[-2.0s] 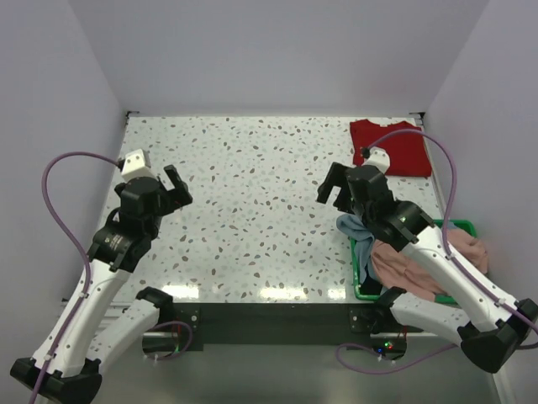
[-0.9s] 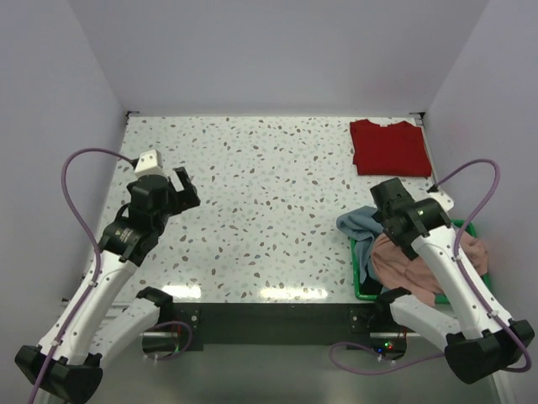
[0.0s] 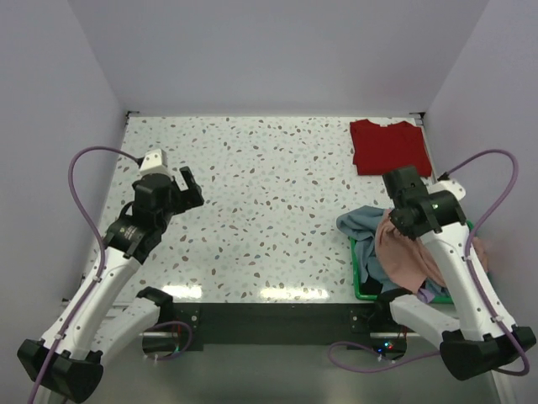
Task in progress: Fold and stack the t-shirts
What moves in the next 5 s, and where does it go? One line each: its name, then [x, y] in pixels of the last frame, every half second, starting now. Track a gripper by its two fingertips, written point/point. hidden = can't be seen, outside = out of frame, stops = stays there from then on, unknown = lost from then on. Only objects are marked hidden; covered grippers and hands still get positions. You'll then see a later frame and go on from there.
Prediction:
pink t-shirt: [420, 251] [422, 207] [336, 157] [249, 154] [280, 203] [282, 201] [282, 200] [283, 199] [283, 198] [283, 196] [276, 191]
robot's left gripper: [169, 196]/[199, 188] [170, 195]/[200, 187] [168, 194]/[199, 186] [160, 193]/[191, 185] [180, 213]/[209, 208] [198, 220]/[224, 217] [202, 219]/[227, 218] [228, 210]/[250, 211] [252, 216]/[266, 218] [259, 219]/[265, 220] [232, 183]/[232, 183]
robot's right gripper: [404, 223]/[405, 223] [427, 163]/[427, 163] [322, 112]/[322, 112] [273, 104]/[273, 104] [294, 194]/[317, 198] [244, 225]/[257, 224] [262, 228]/[275, 226] [288, 232]/[288, 232] [287, 225]/[287, 225] [288, 226]/[288, 226] [310, 195]/[310, 195]

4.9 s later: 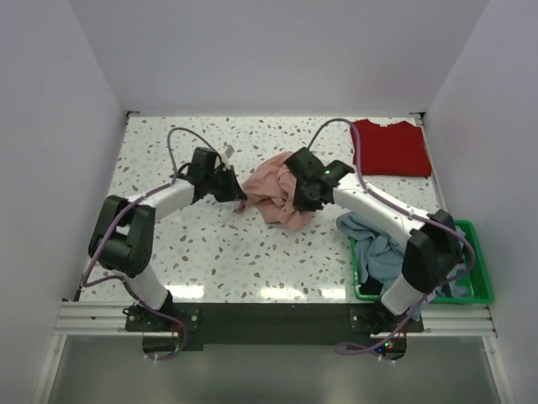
pink t-shirt: [279, 190] [265, 194] [261, 193] [255, 180] [251, 155] [258, 172] [262, 185] stops
robot's left gripper: [246, 198]/[246, 198] [172, 164]/[172, 164] [174, 173]/[174, 173] [162, 146]/[162, 146] [140, 118]/[140, 118] [151, 145]/[151, 145] [167, 180]/[167, 180] [168, 182]/[168, 182] [177, 191]/[177, 191] [170, 194]/[184, 189] [164, 212]/[173, 207]
robot's right gripper: [301, 208]/[301, 208] [350, 161]/[350, 161] [333, 168]/[333, 168] [332, 146]/[332, 146] [342, 113]/[342, 113] [336, 114]/[336, 114] [311, 163]/[332, 167] [305, 215]/[316, 216] [304, 223]/[314, 224] [309, 226]/[312, 226] [311, 226]/[311, 226]

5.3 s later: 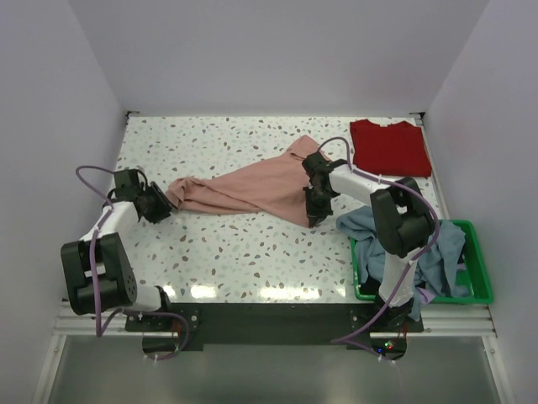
pink t-shirt: [263, 187] [263, 187] [263, 187] [263, 187] [263, 187] [249, 172] [233, 142] [218, 110] [215, 143] [236, 162] [233, 94]
robot's left gripper: [170, 214]/[176, 208] [171, 212]/[178, 207] [174, 208]/[178, 203] [177, 206]/[177, 206] [172, 200]/[172, 200] [150, 162]/[150, 162] [111, 76]/[111, 76] [33, 15]/[33, 15] outside [157, 71]/[157, 71] [110, 14]/[110, 14]
robot's right gripper: [311, 226]/[311, 226] [311, 226]/[311, 226] [311, 226]/[311, 226] [312, 226]/[312, 226] [313, 227]/[313, 227] [321, 196]/[321, 196] [348, 93]/[348, 93] [392, 51]/[392, 51] [378, 51]/[378, 51] [343, 104]/[343, 104] [374, 65]/[374, 65]

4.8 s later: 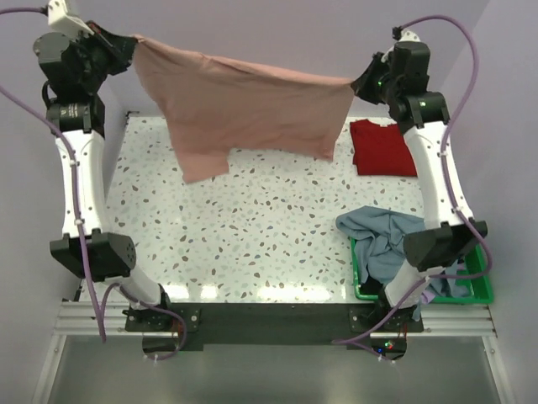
pink t-shirt: [236, 107] [223, 123] [220, 167] [249, 194] [245, 189] [243, 187] [236, 181] [233, 174] stops
robot's left gripper: [134, 38]/[134, 38] outside outside [164, 142]/[184, 131] [187, 161]/[208, 149] [183, 200]/[202, 184] [172, 178]/[191, 164] [169, 163]/[189, 151] [168, 148]/[189, 138] [146, 200]/[172, 187] [145, 237]/[168, 218]
robot's right gripper: [354, 84]/[354, 84] [414, 38]/[414, 38] [372, 38]/[372, 38] [315, 136]/[338, 143] [304, 137]/[329, 141] [297, 180]/[322, 184] [293, 182]/[316, 186] [286, 168]/[309, 173] [284, 153]/[307, 157] [297, 177]/[323, 180] [318, 220]/[335, 221]

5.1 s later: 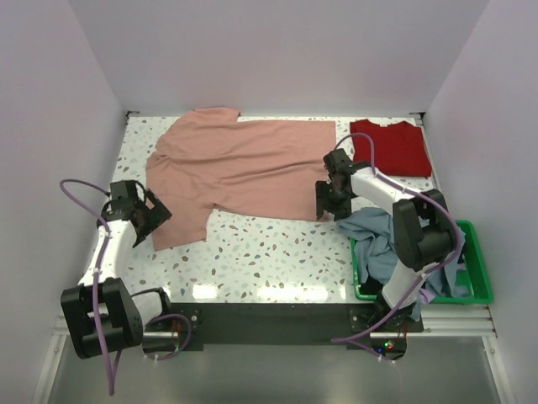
pink t-shirt: [232, 172] [232, 172] [232, 172] [232, 172] [232, 172] [232, 172] [232, 172] [234, 177] [237, 184] [238, 184] [244, 172]
robot's left gripper: [144, 237]/[167, 218] [138, 240]/[159, 219] [141, 244]/[157, 226] [145, 244]/[154, 235] [149, 248]/[155, 241] [153, 245]/[154, 245] [155, 239]/[155, 239] [151, 222]/[151, 222] [142, 230]/[142, 230] [147, 221]/[147, 221] [162, 169]/[162, 169]
robot's right gripper: [318, 218]/[334, 219] [324, 219]/[331, 219] [326, 219]/[326, 219] [327, 218]/[327, 218] [327, 219]/[327, 219] [327, 219]/[327, 219] [327, 221]/[327, 221] [332, 222]/[332, 222] [335, 238]/[335, 238] [336, 230]/[336, 230] [334, 206]/[334, 206]

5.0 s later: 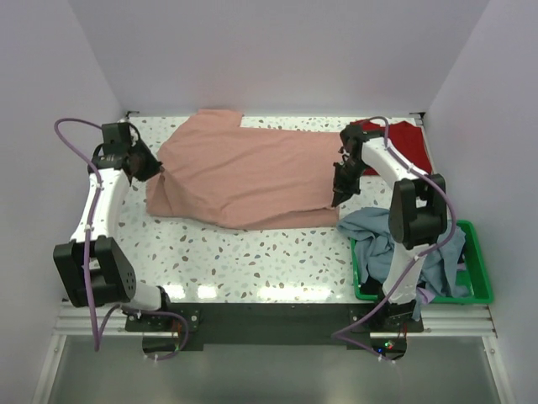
pink t-shirt: [244, 173] [244, 168] [245, 166] [245, 165] [245, 165] [245, 165] [245, 165] [245, 165] [245, 165] [243, 167] [236, 182]
robot's left gripper: [162, 168]/[162, 168] [161, 149]/[161, 149] [164, 140]/[164, 140] [159, 137]/[171, 129] [158, 161]/[174, 151] [149, 192]/[165, 182] [147, 201]/[162, 191] [146, 202]/[159, 193] [153, 200]/[155, 198] [149, 200]/[149, 200] [133, 212]/[133, 212]
robot's right gripper: [334, 206]/[334, 206] [341, 194]/[341, 194] [339, 191]/[339, 191] [335, 181]/[340, 183] [333, 179]/[348, 185] [331, 213]/[348, 218] [334, 214]/[348, 218] [333, 208]/[342, 211] [336, 210]/[339, 211] [334, 213]/[334, 213] [328, 231]/[328, 231]

